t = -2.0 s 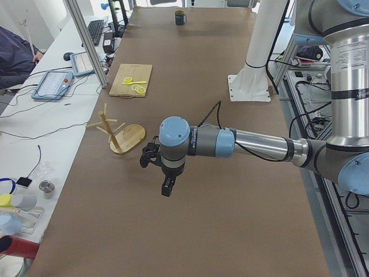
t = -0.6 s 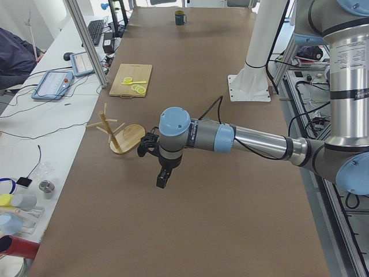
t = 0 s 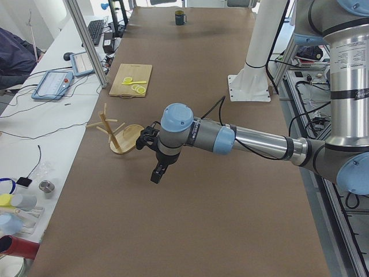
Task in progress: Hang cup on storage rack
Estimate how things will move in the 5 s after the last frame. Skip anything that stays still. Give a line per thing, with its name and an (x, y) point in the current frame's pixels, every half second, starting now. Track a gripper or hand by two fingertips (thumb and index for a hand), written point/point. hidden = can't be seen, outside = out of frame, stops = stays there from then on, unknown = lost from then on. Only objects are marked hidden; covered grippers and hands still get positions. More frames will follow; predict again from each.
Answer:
dark teal mug with yellow interior: (180, 18) (180, 18) (180, 18) (180, 18) (180, 18) (180, 18) (180, 18) (180, 18) (178, 17) (176, 16) (173, 14)
robot's left gripper: (157, 180)/(168, 163) (148, 177)/(161, 161) (141, 177)/(155, 161) stops
robot's right gripper: (183, 1)/outside (184, 2)/outside (184, 2)/outside (184, 8)/(182, 3) (182, 10)/(180, 6) (181, 12)/(180, 8) (181, 13)/(179, 8) (180, 13)/(180, 10) (180, 13)/(180, 11) (179, 12)/(179, 12) (174, 9)/(174, 9)

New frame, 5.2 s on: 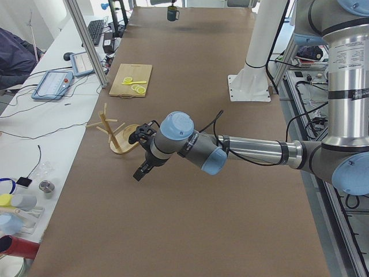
dark teal mug with yellow interior: (172, 14) (171, 20) (170, 27) (168, 34) (172, 45) (177, 58) (180, 69) (182, 78) (182, 81) stops
human hand on the right: outside outside outside outside outside outside (27, 49)/(25, 55) (8, 36)/(5, 41) (2, 33)/(0, 37) stops
robot's right gripper: (172, 7)/(172, 7) (169, 8)/(169, 8) (169, 14)/(170, 14) (172, 26)/(172, 26) (176, 41)/(177, 41) (182, 52)/(182, 52) (187, 65)/(187, 65) (187, 73)/(188, 73) (186, 76)/(187, 76) (182, 76)/(189, 74) (178, 64)/(189, 60)

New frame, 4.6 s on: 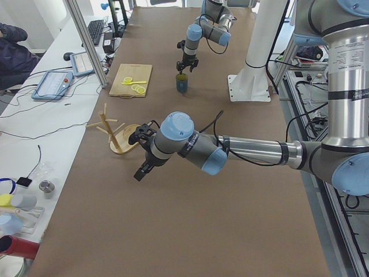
human hand on the right: (2, 32)/(0, 36) (2, 31)/(0, 35) (13, 38)/(11, 42) (24, 46)/(24, 50) (36, 55)/(37, 58) (38, 57)/(40, 60) stops
robot's left gripper: (139, 177)/(154, 161) (138, 173)/(154, 158) (144, 155)/(158, 141) (152, 143)/(166, 129) (158, 127)/(170, 114) (164, 113)/(174, 102) (172, 108)/(181, 98) (179, 103)/(187, 94) (180, 98)/(188, 89) (179, 97)/(186, 89) (179, 95)/(184, 89)
robot's right gripper: (181, 74)/(190, 72) (177, 61)/(187, 57) (173, 47)/(180, 41) (171, 31)/(175, 24) (173, 12)/(174, 5) (176, 1)/outside (184, 2)/outside stops

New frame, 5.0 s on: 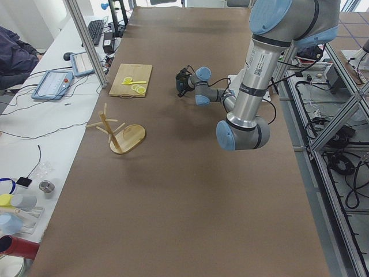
robot's left gripper: (179, 95)/(184, 89) (180, 93)/(182, 91) (180, 93)/(182, 90) (180, 92)/(182, 90) (180, 91)/(180, 91) (178, 91)/(180, 89) (168, 92)/(175, 87) (166, 91)/(173, 87) (165, 90)/(172, 87) (168, 90)/(176, 87) (170, 90)/(178, 87)

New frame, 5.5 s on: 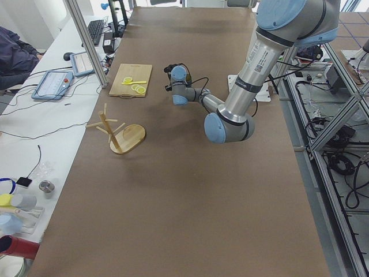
dark teal mug with yellow interior: (186, 83) (186, 82) (187, 82) (187, 82) (187, 82) (180, 80) (171, 77) (162, 75) (154, 72) (145, 74) (136, 78)
robot's left gripper: (171, 90)/(179, 87) (174, 89)/(181, 86) (176, 88)/(183, 85) (179, 87)/(180, 87) (180, 86)/(180, 86) (177, 84)/(177, 83) (171, 88)/(172, 88) (164, 86)/(164, 86) (159, 83)/(159, 83) (154, 79)/(153, 79) (146, 83)/(146, 82)

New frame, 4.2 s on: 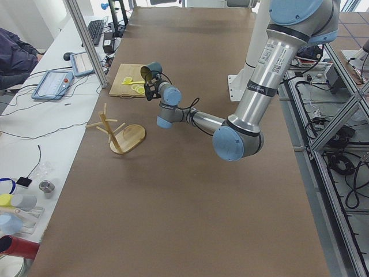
dark teal mug with yellow interior: (151, 71) (141, 75) (132, 80) (124, 84) (119, 87) (113, 90) (110, 94) (109, 99) (108, 103) (109, 107) (109, 109)
robot's left gripper: (157, 82)/(157, 81) (151, 80)/(151, 80) (143, 84)/(142, 84) (134, 86)/(133, 86) (127, 89)/(127, 89) (124, 92)/(123, 91) (120, 94)/(120, 94) (119, 99)/(118, 99) (119, 105)/(119, 105) (120, 110)/(120, 110) (120, 112)/(120, 112)

